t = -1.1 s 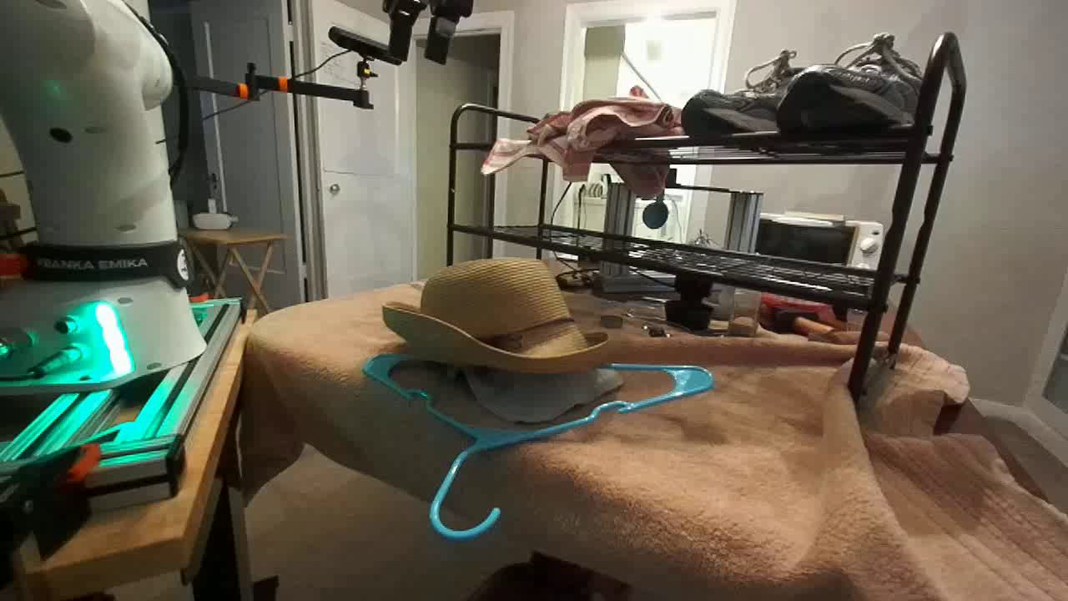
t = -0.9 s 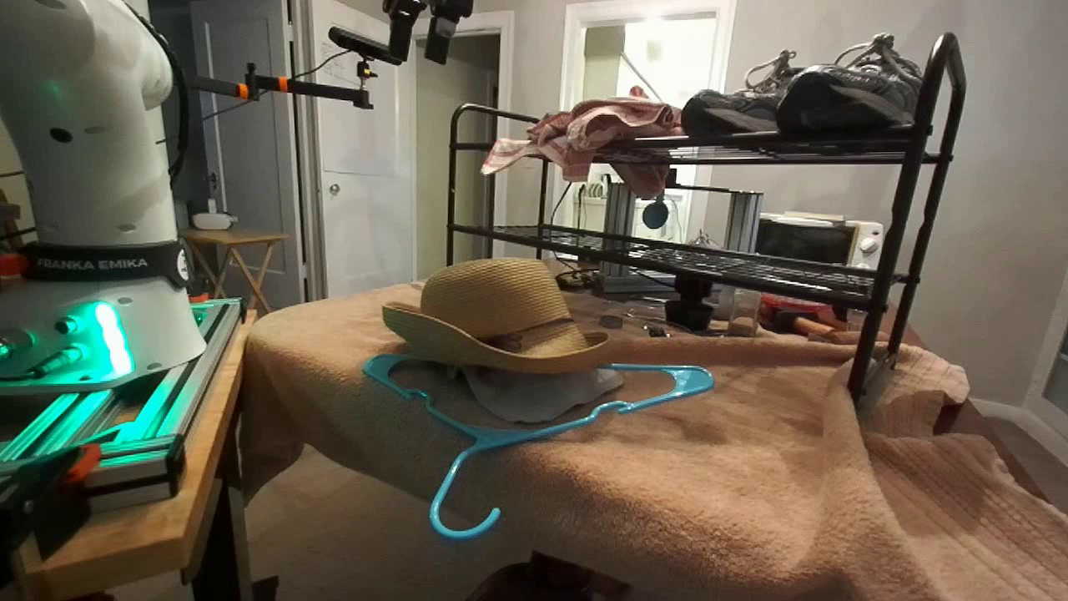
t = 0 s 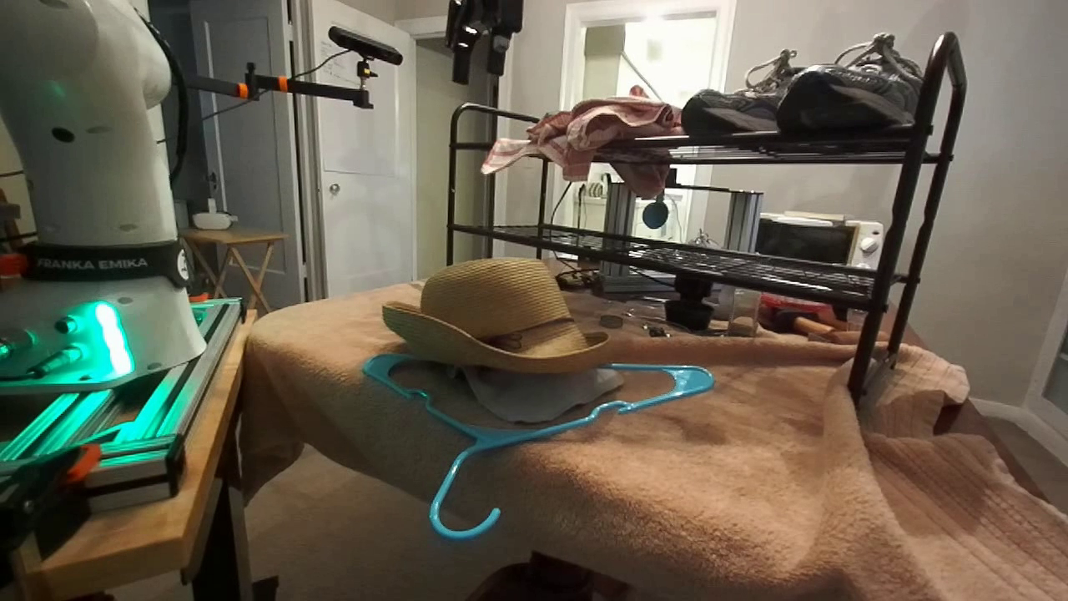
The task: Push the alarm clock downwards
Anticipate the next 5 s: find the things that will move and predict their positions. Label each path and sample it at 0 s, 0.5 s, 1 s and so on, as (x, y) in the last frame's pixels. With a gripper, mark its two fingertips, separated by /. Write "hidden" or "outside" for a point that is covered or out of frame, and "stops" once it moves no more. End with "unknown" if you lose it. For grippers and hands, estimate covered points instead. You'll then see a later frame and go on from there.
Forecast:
gripper: (493, 75)/(461, 84) (530, 70)/(499, 79) (539, 62)/(507, 71) (534, 71)/(504, 79) (536, 91)/(525, 96) (542, 100)/(542, 100) (549, 107)/(548, 107) (552, 113)/(552, 113) (551, 115)/(551, 115) (552, 107)/(552, 107) (554, 73)/(540, 78)

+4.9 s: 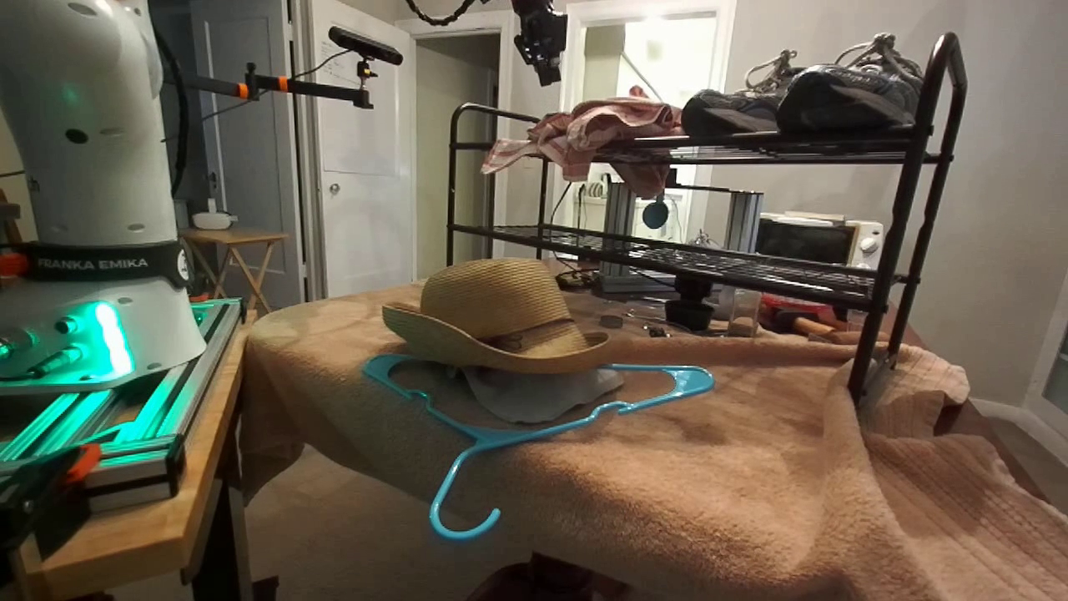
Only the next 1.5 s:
gripper: (556, 82)/(548, 86) (544, 43)/(508, 49) (513, 42)/(463, 34) (488, 60)/(437, 44)

